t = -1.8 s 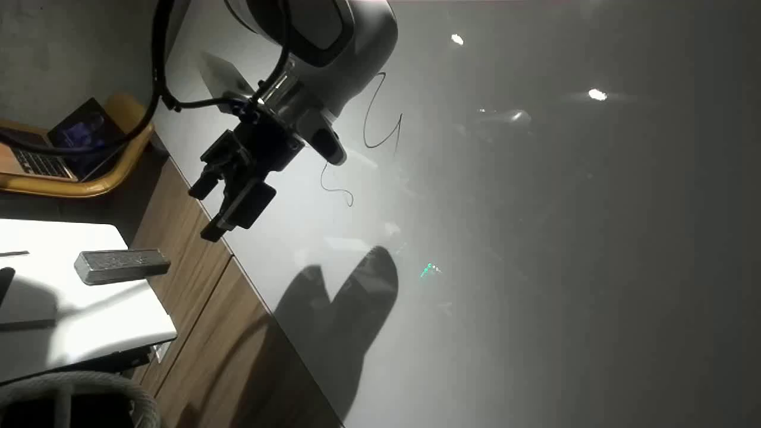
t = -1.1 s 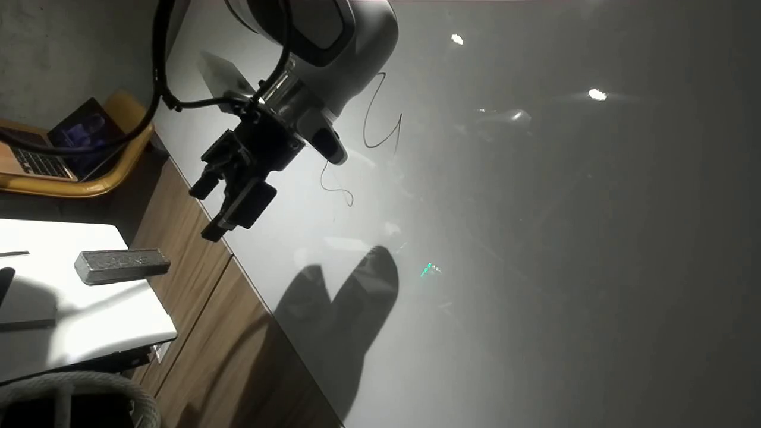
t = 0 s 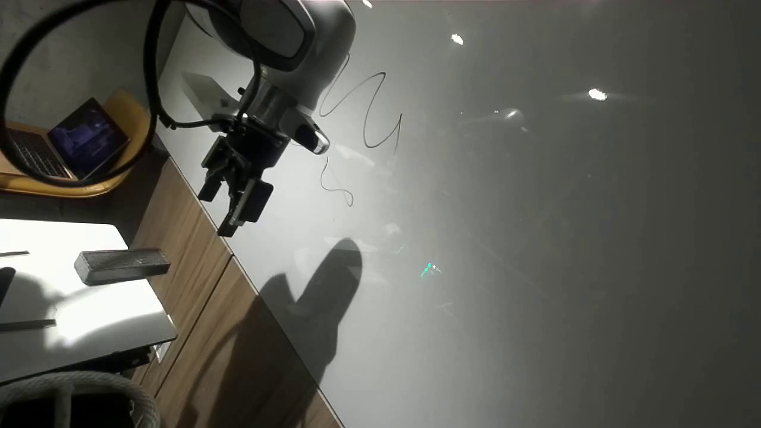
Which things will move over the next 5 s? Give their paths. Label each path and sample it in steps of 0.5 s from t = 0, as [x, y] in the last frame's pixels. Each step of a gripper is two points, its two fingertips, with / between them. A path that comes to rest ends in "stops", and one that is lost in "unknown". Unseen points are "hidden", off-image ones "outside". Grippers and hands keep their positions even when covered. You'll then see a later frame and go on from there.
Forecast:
gripper: [223, 235]/[204, 203] [162, 222]/[145, 196] [138, 223]/[122, 198] [138, 223]/[122, 199] [144, 227]/[124, 205] [149, 239]/[129, 214] [132, 261]/[114, 234] [123, 290]/[106, 261] [133, 268]/[113, 242] [119, 265]/[91, 240] [127, 275]/[91, 249]

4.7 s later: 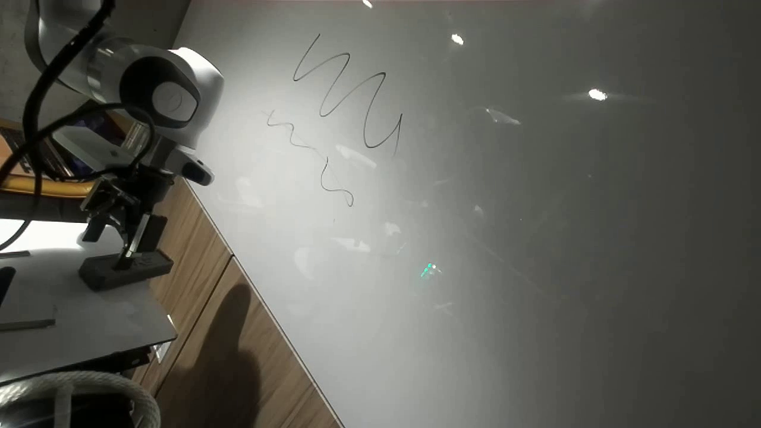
dark whiteboard eraser: [126, 269] [126, 269] [126, 269] [126, 269] [126, 269] [126, 269] [126, 271] [138, 250] [152, 226] [166, 202] [193, 150]
gripper: [120, 269]/[90, 243] [130, 277]/[90, 251] [129, 278]/[86, 252] [130, 279]/[88, 253] [135, 275]/[101, 248] [134, 278]/[105, 249] [124, 281]/[106, 261] [123, 280]/[108, 262] [144, 257]/[127, 241] [164, 212]/[146, 200] [195, 158]/[175, 149]

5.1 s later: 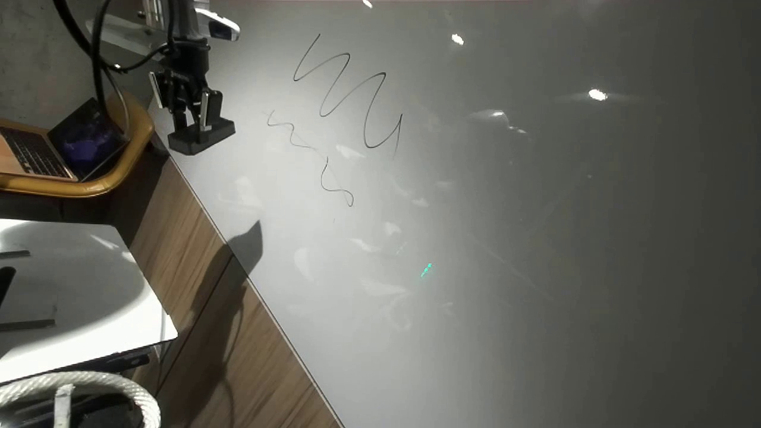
dark whiteboard eraser: [201, 136] [225, 112] [250, 88] [273, 65] [292, 41] [296, 34] [297, 33] [308, 35] [314, 40] [304, 44] [298, 51]
gripper: [202, 143]/[183, 135] [231, 107]/[211, 102] [263, 92]/[244, 90] [273, 62]/[254, 61] [296, 39]/[277, 38] [298, 45]/[281, 41] [301, 36]/[286, 33] [309, 43]/[293, 41] [322, 54]/[307, 52] [307, 56]/[292, 52] [301, 62]/[286, 59]

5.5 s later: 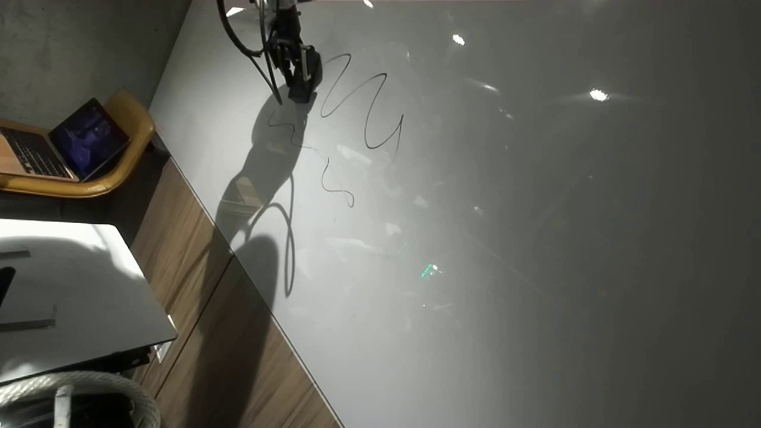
dark whiteboard eraser: [304, 77] [337, 100] [370, 122] [401, 142] [400, 134] [399, 125] [390, 118] [380, 110] [361, 98] [332, 77] [315, 63]
gripper: [307, 90]/[293, 87] [341, 113]/[325, 110] [379, 130]/[362, 128] [404, 156]/[385, 153] [397, 165]/[378, 161] [403, 136]/[384, 133] [407, 128]/[387, 126] [397, 121]/[377, 120] [365, 113]/[346, 112] [337, 90]/[319, 90] [318, 75]/[301, 74]

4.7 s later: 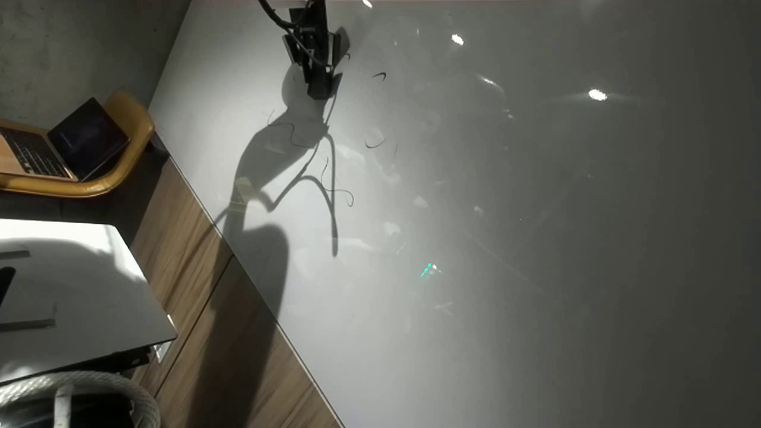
dark whiteboard eraser: [322, 70] [311, 60] [353, 71] [399, 83] [414, 108] [400, 144] [385, 151] [364, 140] [332, 120] [306, 105] [282, 93]
gripper: [328, 84]/[311, 83] [317, 72]/[300, 72] [330, 73]/[312, 73] [390, 88]/[369, 89] [443, 117]/[419, 118] [405, 165]/[384, 162] [397, 170]/[376, 166] [365, 157]/[346, 153] [336, 137]/[318, 133] [309, 114]/[292, 111] [284, 102]/[268, 99]

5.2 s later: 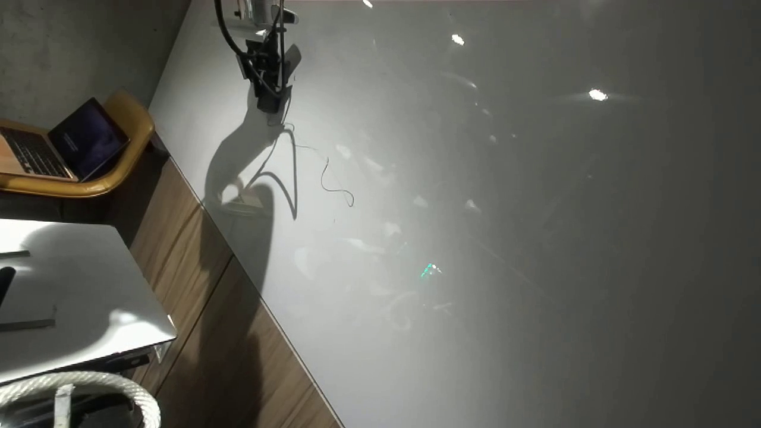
dark whiteboard eraser: [272, 88] [260, 97] [264, 106] [285, 121] [324, 146] [376, 185] [374, 204] [364, 202] [330, 168] [311, 145] [294, 124]
gripper: [276, 101]/[260, 98] [263, 112]/[247, 108] [263, 118]/[248, 114] [285, 134]/[270, 130] [326, 160]/[310, 156] [385, 202]/[366, 196] [376, 221]/[358, 213] [368, 221]/[350, 214] [334, 185]/[318, 179] [311, 161]/[295, 155] [300, 144]/[283, 140]

